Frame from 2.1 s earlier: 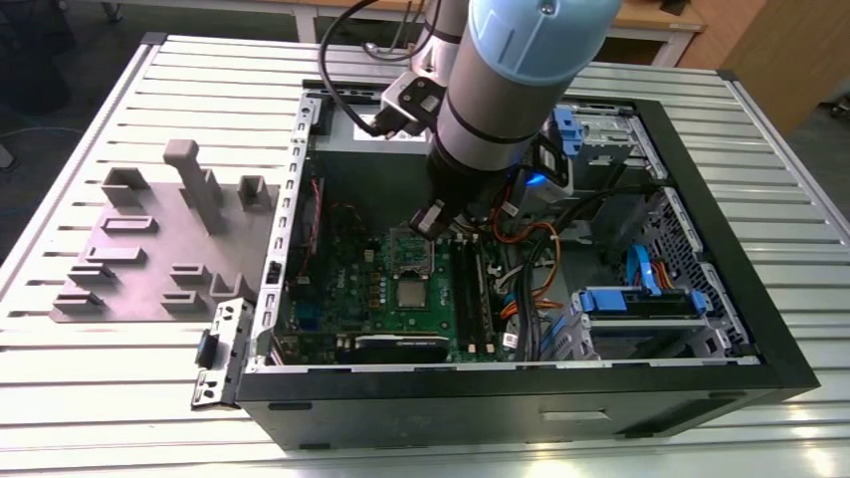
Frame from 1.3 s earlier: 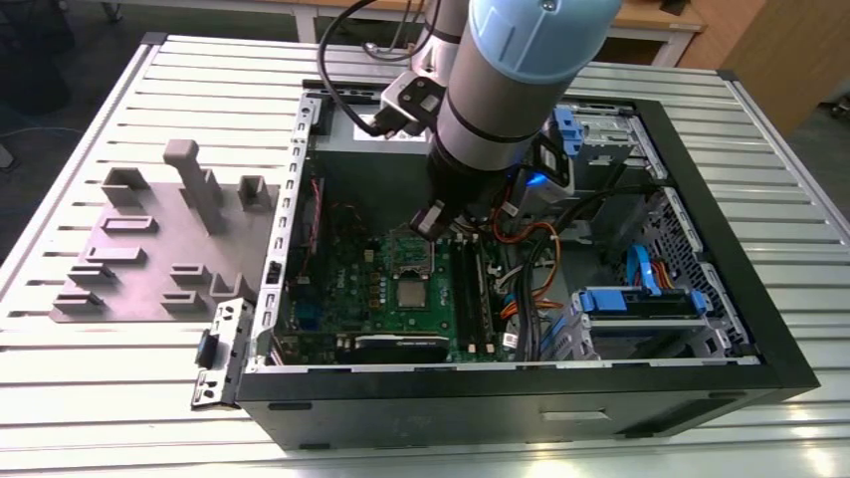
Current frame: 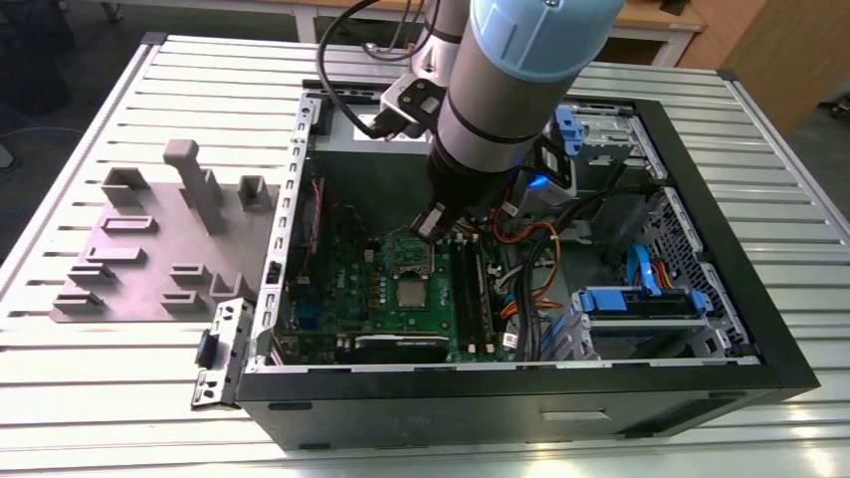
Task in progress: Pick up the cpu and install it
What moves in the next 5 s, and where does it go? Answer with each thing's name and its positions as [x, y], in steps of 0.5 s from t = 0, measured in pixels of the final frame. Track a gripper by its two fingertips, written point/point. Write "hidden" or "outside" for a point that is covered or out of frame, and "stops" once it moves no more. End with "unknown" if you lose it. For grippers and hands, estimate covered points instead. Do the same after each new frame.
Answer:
gripper: [446, 231]/[446, 231] [446, 232]/[446, 233] [446, 233]/[446, 233] [446, 235]/[446, 235] [446, 237]/[446, 237] [447, 239]/[446, 239] [447, 241]/[446, 241] [447, 243]/[447, 243] [447, 245]/[447, 245] stops

